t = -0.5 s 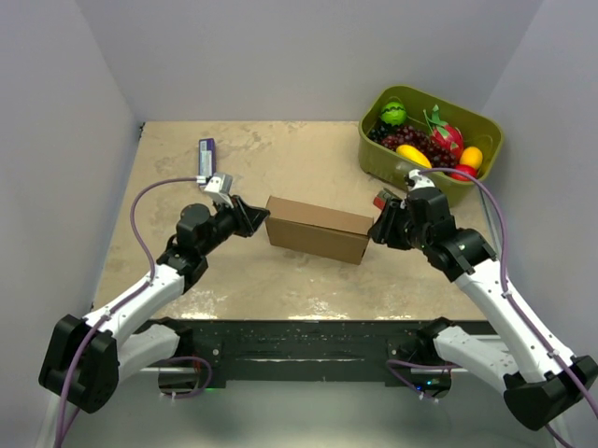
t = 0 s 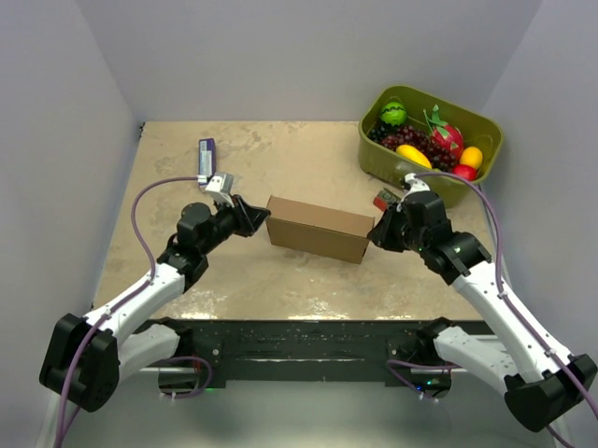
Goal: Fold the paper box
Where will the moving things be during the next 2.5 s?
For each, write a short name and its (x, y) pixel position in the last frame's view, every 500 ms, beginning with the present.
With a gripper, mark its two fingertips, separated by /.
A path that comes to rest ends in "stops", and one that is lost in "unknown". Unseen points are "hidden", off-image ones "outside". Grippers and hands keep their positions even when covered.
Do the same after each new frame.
robot's left gripper: (265, 210)/(268, 211) (265, 210)/(268, 211) (265, 210)/(268, 211) (261, 219)/(264, 219) (247, 252)/(265, 255) (205, 203)/(232, 203)
robot's right gripper: (371, 235)/(374, 235) (369, 232)/(373, 232) (360, 229)/(383, 234) (358, 236)/(369, 238) (352, 252)/(377, 255) (367, 208)/(396, 212)

